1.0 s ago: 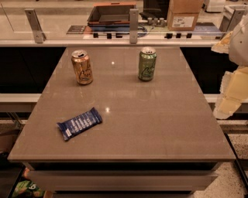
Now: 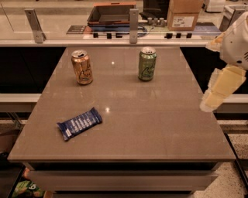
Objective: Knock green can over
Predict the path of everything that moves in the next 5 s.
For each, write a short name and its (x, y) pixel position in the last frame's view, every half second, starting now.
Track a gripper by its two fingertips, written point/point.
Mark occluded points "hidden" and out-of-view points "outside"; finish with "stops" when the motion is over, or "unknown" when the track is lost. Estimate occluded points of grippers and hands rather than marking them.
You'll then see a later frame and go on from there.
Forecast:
robot gripper: (204, 108)/(207, 46) (189, 99)/(204, 46) (179, 87)/(205, 42) (164, 77)/(192, 38) (154, 73)/(181, 39) (147, 73)/(171, 43) (143, 73)/(164, 46) (141, 74)/(162, 47) (140, 75)/(161, 48) (140, 69)/(154, 52) (140, 66)/(150, 54)

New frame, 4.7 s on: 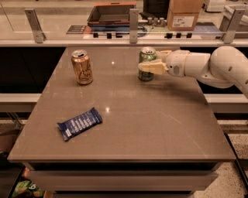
green soda can: (147, 64) (147, 64) (146, 64) (146, 63) (150, 60) (156, 58) (162, 60) (167, 62) (167, 65) (164, 69) (162, 72)
robot gripper: (140, 67)/(151, 54) (140, 65)/(149, 54) (139, 65)/(148, 55) (139, 64)/(148, 54) (143, 60)/(152, 50) (149, 59)/(157, 49) (153, 62)/(161, 52) (158, 65)/(164, 55) (158, 69)/(163, 59) (155, 75)/(160, 64) (153, 78)/(158, 67)

